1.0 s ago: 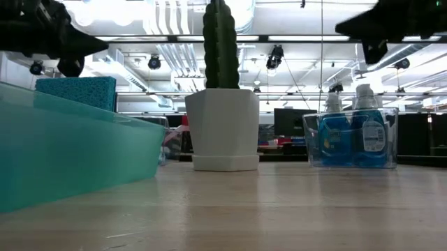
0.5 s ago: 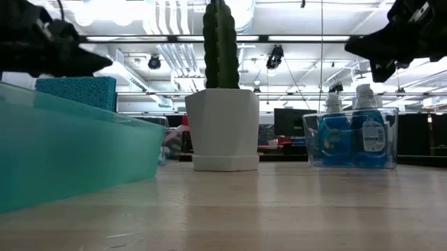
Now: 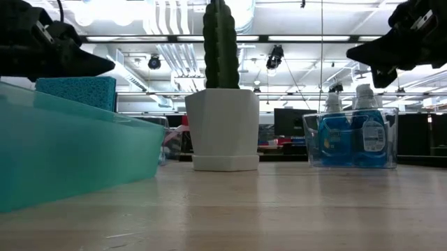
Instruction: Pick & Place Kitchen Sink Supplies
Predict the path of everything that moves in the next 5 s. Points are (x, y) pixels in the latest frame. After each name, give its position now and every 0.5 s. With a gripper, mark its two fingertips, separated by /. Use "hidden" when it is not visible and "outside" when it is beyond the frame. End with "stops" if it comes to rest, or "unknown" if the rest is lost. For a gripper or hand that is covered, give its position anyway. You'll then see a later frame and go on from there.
robot's left gripper: (111, 68)/(111, 68) (97, 84)/(97, 84) (65, 101)/(65, 101) (110, 63)/(110, 63) (109, 46)/(109, 46) stops
robot's right gripper: (346, 54)/(346, 54) (346, 53)/(346, 54) (346, 54)/(346, 54) (345, 54)/(345, 54) (356, 38)/(356, 38) (357, 48)/(357, 48) stops

